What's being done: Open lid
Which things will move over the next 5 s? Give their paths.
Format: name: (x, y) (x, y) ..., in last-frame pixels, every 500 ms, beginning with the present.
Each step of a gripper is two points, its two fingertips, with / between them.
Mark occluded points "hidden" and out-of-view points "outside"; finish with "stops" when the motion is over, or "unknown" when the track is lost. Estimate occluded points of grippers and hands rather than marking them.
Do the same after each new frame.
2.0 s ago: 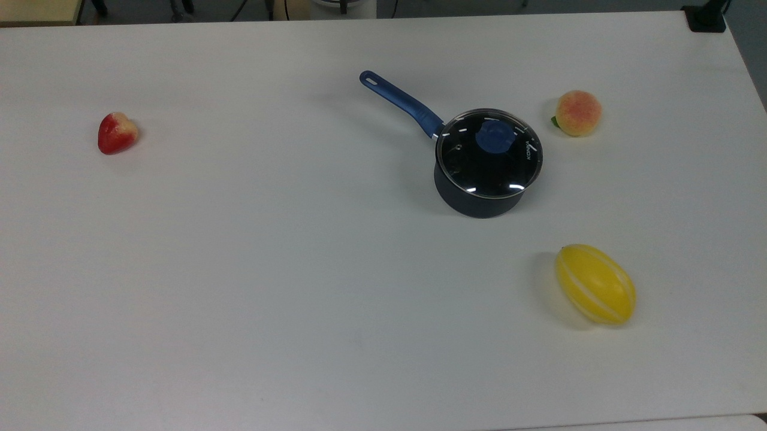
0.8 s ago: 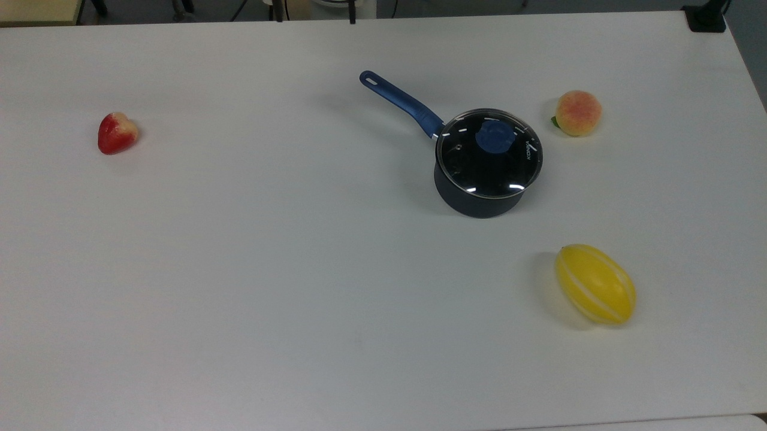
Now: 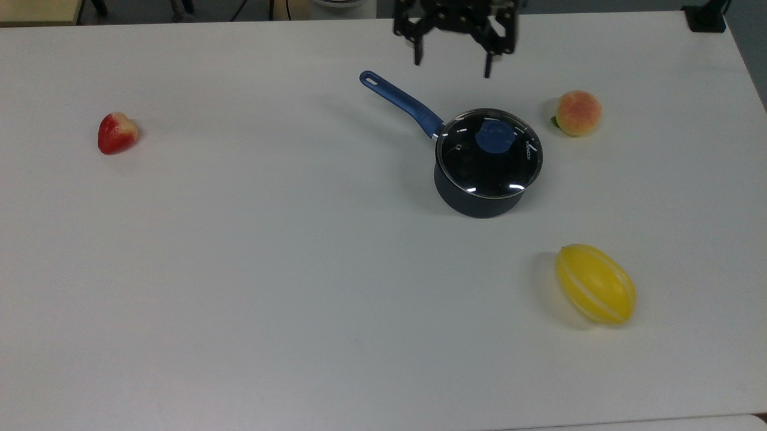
glass lid with blue knob: (489, 153) (489, 153) (489, 153) (489, 153) (489, 153) (489, 153) (490, 151) (490, 145) (476, 126) (439, 87) (377, 48)
black two-finger gripper: (417, 63)/(487, 77) (450, 104)/(515, 120) (462, 124)/(527, 139) (467, 135)/(529, 151) (468, 136)/(528, 154) (473, 136)/(525, 151) (478, 135)/(517, 145) (480, 128)/(516, 138) (466, 110)/(501, 118) (426, 73)/(461, 79) (358, 34)/(395, 36)

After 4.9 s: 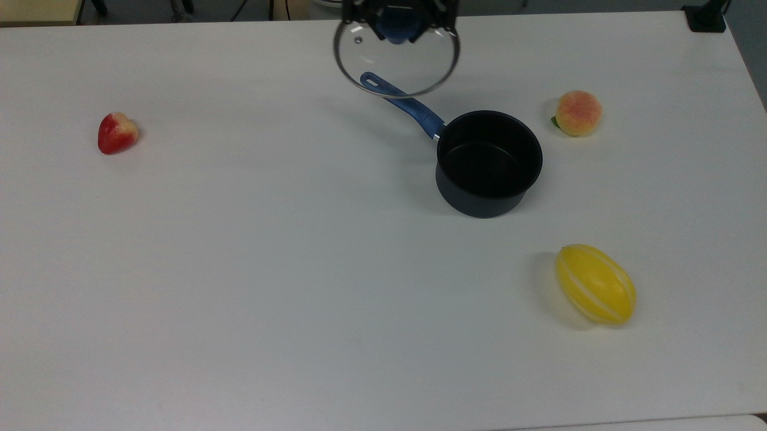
glass lid with blue knob: (397, 50) (325, 41) (306, 79) (298, 108) (300, 125) stops
black two-finger gripper: (380, 36)/(416, 40) (301, 29)/(341, 27) (285, 69)/(322, 63) (277, 100)/(313, 92) (279, 116)/(315, 109) (279, 120)/(315, 113) (272, 123)/(325, 117) (255, 88)/(316, 84) (234, 25)/(306, 26) outside outside

